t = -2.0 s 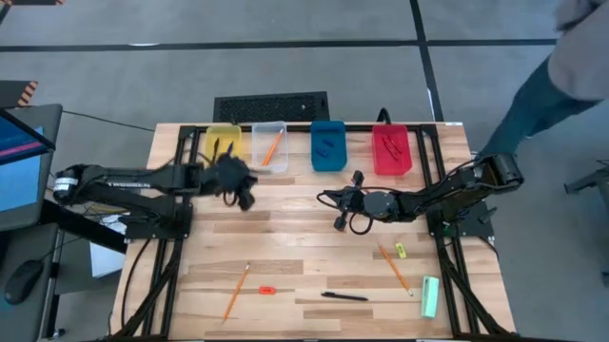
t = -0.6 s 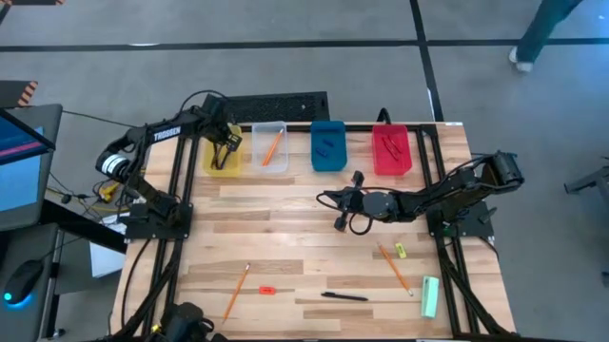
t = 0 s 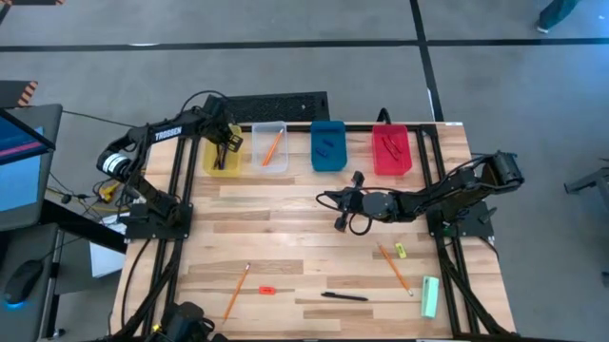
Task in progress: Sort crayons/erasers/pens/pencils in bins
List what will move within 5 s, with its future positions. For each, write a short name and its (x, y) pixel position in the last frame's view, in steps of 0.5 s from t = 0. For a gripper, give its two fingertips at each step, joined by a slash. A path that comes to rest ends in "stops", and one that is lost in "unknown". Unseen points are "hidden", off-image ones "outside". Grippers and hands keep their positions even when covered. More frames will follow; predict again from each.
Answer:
robot's left gripper: (227, 139)/(229, 140) (223, 139)/(228, 142) (223, 125)/(225, 127) (242, 137)/(242, 137) (263, 162)/(263, 163) (266, 173)/(266, 173) (277, 184)/(278, 184) (291, 193)/(291, 193) stops
robot's right gripper: (324, 194)/(324, 194) (324, 194)/(324, 194) (324, 193)/(324, 193) (324, 193)/(324, 193) (324, 194)/(325, 193) (325, 194)/(325, 193) (326, 195)/(326, 195) (324, 202)/(324, 202) (339, 229)/(339, 229) (360, 249)/(360, 249) (375, 257)/(375, 257)

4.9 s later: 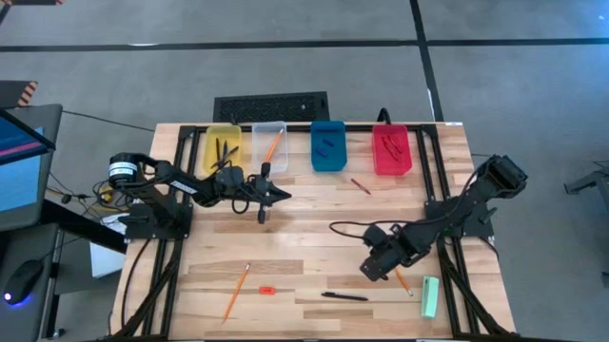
orange pencil: (395, 269) (395, 269) (395, 269) (395, 269) (395, 269) (395, 269) (394, 268) (393, 267) hidden (351, 236) (332, 226)
robot's left gripper: (291, 196)/(291, 196) (291, 196)/(291, 197) (291, 197)/(291, 197) (291, 197)/(291, 197) (291, 197)/(291, 197) (291, 197)/(291, 197) (291, 197)/(291, 197) (291, 197)/(291, 197) (291, 197)/(291, 197) (290, 211)/(290, 212) (290, 220)/(289, 223)
robot's right gripper: (373, 256)/(373, 256) (383, 258)/(383, 258) (389, 269)/(390, 268) (389, 274)/(393, 270) (396, 279)/(404, 272) (396, 277)/(402, 273) (394, 274)/(396, 272) (390, 270)/(391, 269) (376, 257)/(377, 256) (354, 235)/(354, 233) (335, 225)/(335, 223)

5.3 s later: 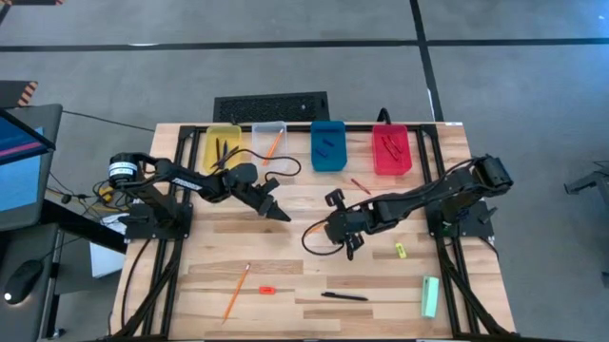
orange pencil: (325, 223) (312, 217) (304, 212) (301, 211) (300, 209) (300, 209) (299, 205) (299, 202) (294, 192) (280, 168) (271, 145)
robot's left gripper: (289, 220)/(290, 221) (293, 219)/(294, 219) (296, 217)/(297, 217) (299, 220)/(299, 221) (299, 220)/(299, 221) (299, 220)/(299, 220) (300, 219)/(300, 219) (300, 216)/(300, 216) (298, 208)/(298, 208) (281, 171)/(282, 171) (270, 148)/(271, 148)
robot's right gripper: (328, 221)/(327, 220) (309, 213)/(309, 211) (306, 206)/(306, 205) (304, 203)/(303, 203) (302, 203)/(301, 202) (302, 203)/(301, 202) (303, 205)/(300, 202) (311, 204)/(305, 198) (319, 210)/(317, 203) (311, 212)/(311, 212) (305, 197)/(306, 197)

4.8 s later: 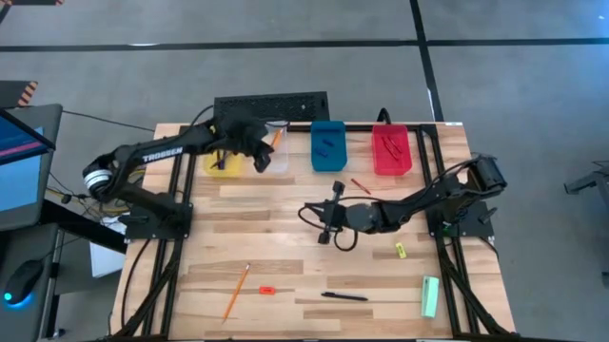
robot's left gripper: (272, 151)/(272, 151) (268, 148)/(269, 148) (267, 152)/(268, 153) (266, 155)/(266, 155) (265, 154)/(267, 156) (266, 145)/(269, 147) (274, 158)/(274, 158) (268, 175)/(268, 175) (276, 173)/(276, 173) stops

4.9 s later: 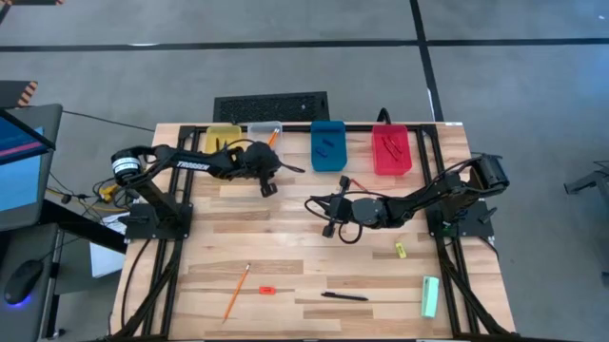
robot's left gripper: (276, 170)/(276, 170) (273, 175)/(273, 175) (278, 191)/(278, 191) (277, 194)/(277, 194) (273, 196)/(273, 196) (273, 198)/(273, 198) (273, 198)/(273, 198) (272, 199)/(272, 199) (273, 201)/(273, 201) (273, 205)/(273, 205) (273, 206)/(273, 206)
robot's right gripper: (310, 198)/(310, 198) (311, 199)/(311, 199) (312, 200)/(312, 200) (311, 203)/(311, 203) (329, 221)/(329, 221) (335, 227)/(335, 227) (340, 254)/(340, 254) (349, 276)/(349, 276) (347, 293)/(347, 290) (353, 305)/(354, 295) (354, 301)/(355, 294)

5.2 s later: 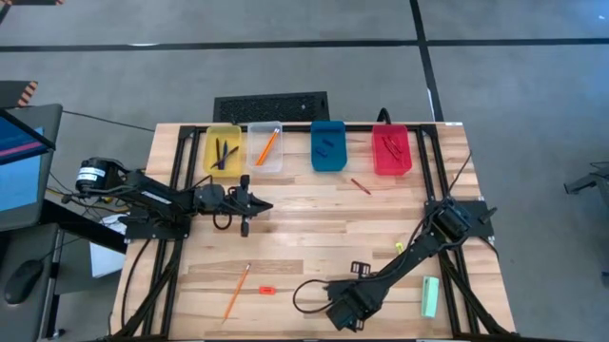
black pen: (344, 294) (344, 293) (335, 276) (322, 246) (303, 218) (285, 197) (282, 197) (282, 197) (282, 197) (279, 192) (263, 182)
robot's left gripper: (273, 206)/(273, 206) (273, 204)/(273, 204) (265, 188)/(265, 188) (257, 186)/(257, 186) (258, 189)/(258, 189) (259, 187)/(259, 194) (274, 186)/(273, 196) (283, 187)/(282, 196) (282, 190)/(282, 192) (284, 185)/(284, 187) (261, 171)/(261, 173)
robot's right gripper: (354, 298)/(354, 293) (352, 292)/(352, 290) (345, 276)/(346, 275) (339, 252)/(339, 251) (309, 224)/(309, 223) (287, 205)/(287, 204) (283, 203)/(283, 202) (283, 204)/(283, 203) (283, 206)/(283, 203) (283, 211)/(284, 199) (284, 213)/(285, 198)

